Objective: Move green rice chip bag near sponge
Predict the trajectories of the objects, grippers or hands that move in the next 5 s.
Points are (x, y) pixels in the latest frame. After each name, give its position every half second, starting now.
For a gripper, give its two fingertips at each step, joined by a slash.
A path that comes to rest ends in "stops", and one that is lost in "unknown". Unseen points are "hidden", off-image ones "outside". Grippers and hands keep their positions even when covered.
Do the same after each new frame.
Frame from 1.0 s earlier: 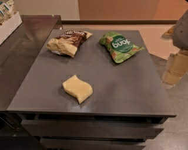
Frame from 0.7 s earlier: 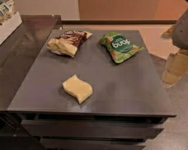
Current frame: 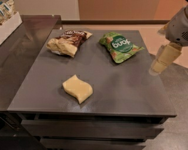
green rice chip bag: (120, 47) (120, 47) (120, 47) (120, 47) (120, 47) (120, 47) (119, 48) (119, 48) (119, 49) (116, 51) (112, 55)
robot gripper: (153, 73)/(158, 33) (141, 63)/(153, 34) (131, 59)/(145, 36) (122, 57)/(135, 39) (113, 56)/(125, 41) (113, 55)/(121, 44) (112, 54)/(118, 48) (112, 53)/(116, 50) (115, 53)/(117, 50) (113, 54)/(116, 51) (110, 58)/(112, 55)

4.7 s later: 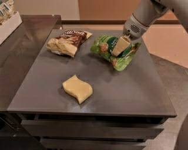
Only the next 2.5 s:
green rice chip bag: (116, 52) (110, 56) (105, 61) (102, 65) (101, 67) (103, 72)
robot gripper: (113, 55)/(115, 52) (109, 60)/(111, 57) (105, 64)/(107, 61) (102, 68)/(104, 64) (101, 70)/(103, 66) (101, 75)/(104, 61)

